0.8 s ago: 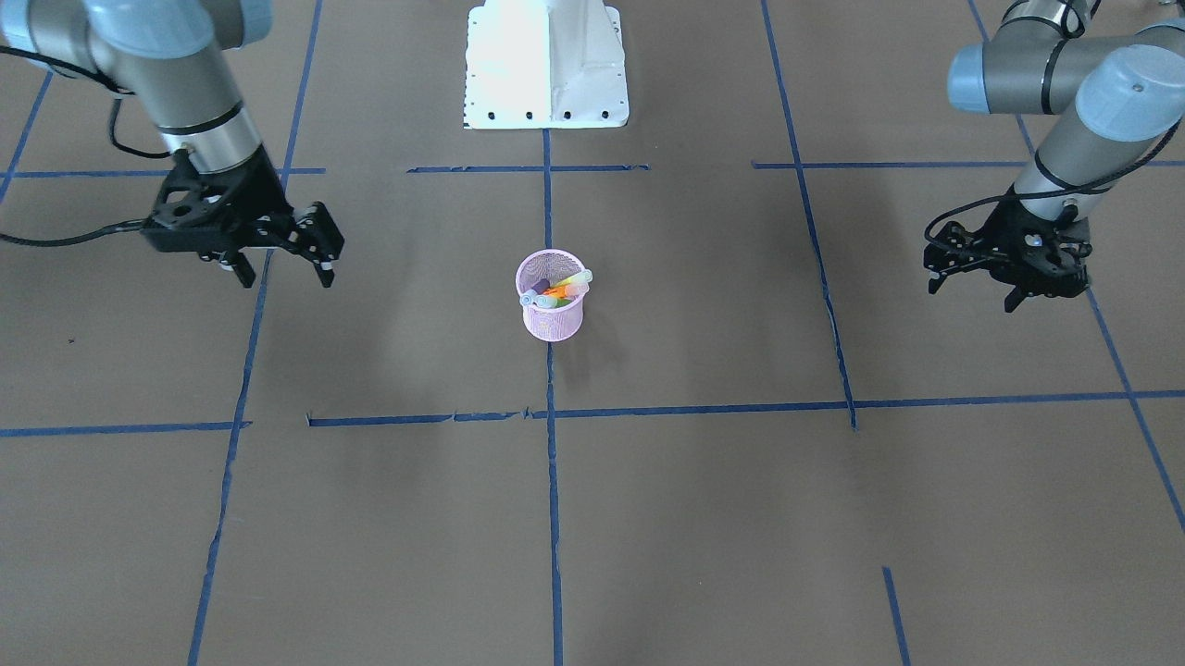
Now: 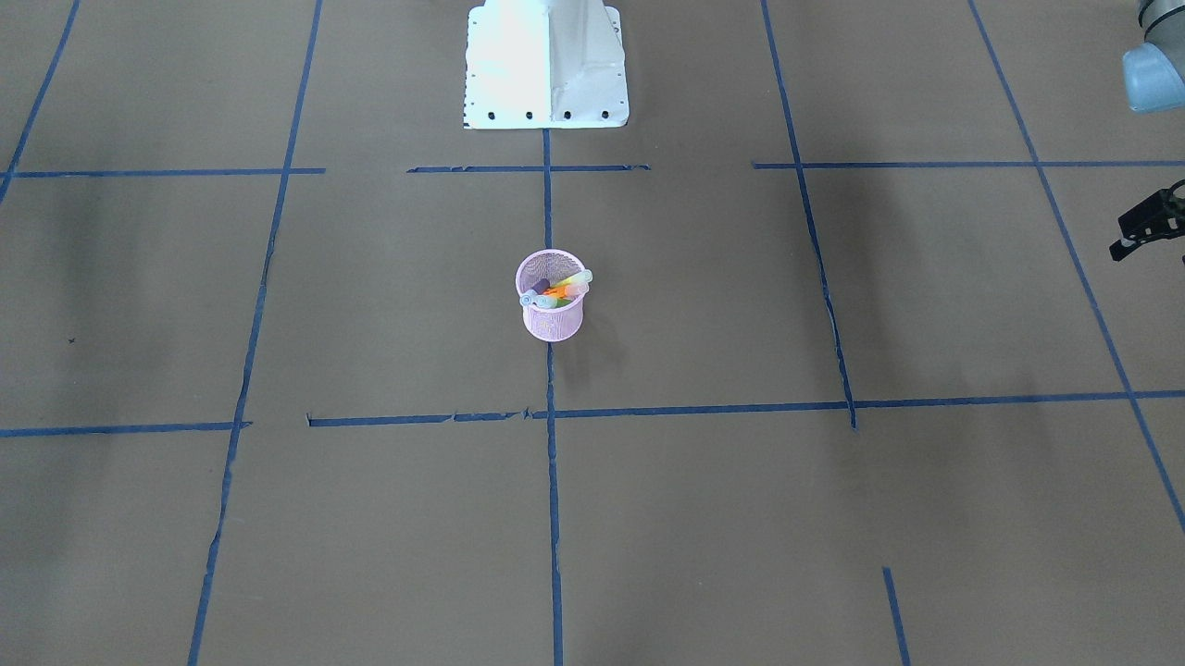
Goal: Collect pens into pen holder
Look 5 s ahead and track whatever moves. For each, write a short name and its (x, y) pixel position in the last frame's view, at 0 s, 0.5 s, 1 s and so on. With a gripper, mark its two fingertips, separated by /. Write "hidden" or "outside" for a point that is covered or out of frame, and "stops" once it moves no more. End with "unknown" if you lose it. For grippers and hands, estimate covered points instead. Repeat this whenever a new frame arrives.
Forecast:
robot's left gripper: (1183, 265)/(1115, 256) outside outside outside outside outside outside stops

